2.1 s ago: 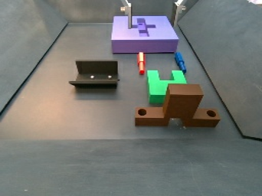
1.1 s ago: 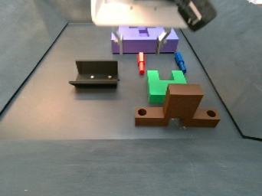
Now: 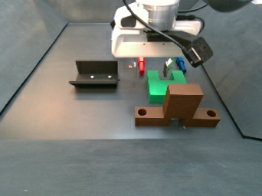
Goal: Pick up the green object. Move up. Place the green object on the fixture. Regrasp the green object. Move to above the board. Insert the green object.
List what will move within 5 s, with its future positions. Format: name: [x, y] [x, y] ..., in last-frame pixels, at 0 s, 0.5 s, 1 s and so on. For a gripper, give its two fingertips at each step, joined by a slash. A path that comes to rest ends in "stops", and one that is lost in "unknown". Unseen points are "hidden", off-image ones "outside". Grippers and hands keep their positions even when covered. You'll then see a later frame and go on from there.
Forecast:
green U-shaped block: [167, 87] [167, 87] [166, 87] [166, 86] [165, 85] [167, 79] [165, 66] [154, 56] [140, 42] [129, 31] [120, 38]
gripper: [134, 76]/[162, 76] [135, 81]/[162, 82] [142, 81]/[155, 81] [143, 81]/[155, 81] [141, 80]/[153, 81] [141, 75]/[153, 75] [142, 63]/[156, 63] [129, 50]/[143, 50] [117, 35]/[131, 35] [108, 23]/[122, 22] [98, 27]/[113, 28]

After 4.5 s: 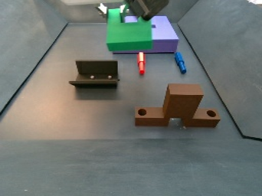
green U-shaped block: [129, 31] [120, 38] [110, 45] [100, 50] [93, 59] [94, 64] [97, 65] stops
gripper: [108, 23]/[122, 22] [98, 27]/[113, 28] [91, 38]/[104, 39] [81, 36]/[94, 38] [75, 46]/[88, 48] [75, 50]/[88, 52] [68, 50]/[97, 54] [62, 34]/[93, 36] [61, 24]/[92, 25] [58, 24]/[90, 25] [57, 28]/[89, 30]

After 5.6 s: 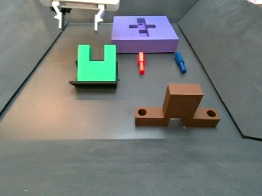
green U-shaped block: [97, 65] [97, 65] [97, 65] [97, 65] [96, 64] [94, 64] [93, 63] [93, 62] [93, 61] hidden hidden
gripper: [61, 29]/[94, 31] [64, 36]/[95, 36] [63, 40]/[93, 40] [63, 49]/[92, 49] [66, 57]/[95, 57] [75, 58]/[88, 57] [74, 58]/[87, 57] [73, 57]/[86, 57] [70, 47]/[84, 47] outside outside

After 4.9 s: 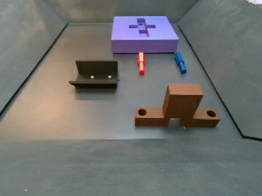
green U-shaped block: hidden hidden hidden hidden hidden hidden [141, 3] [142, 10] [143, 13] [144, 14] [144, 17]
gripper: outside outside outside outside outside outside outside [125, 2]/[136, 2] [127, 6]/[137, 6] [128, 6]/[138, 6] [128, 10]/[138, 10]

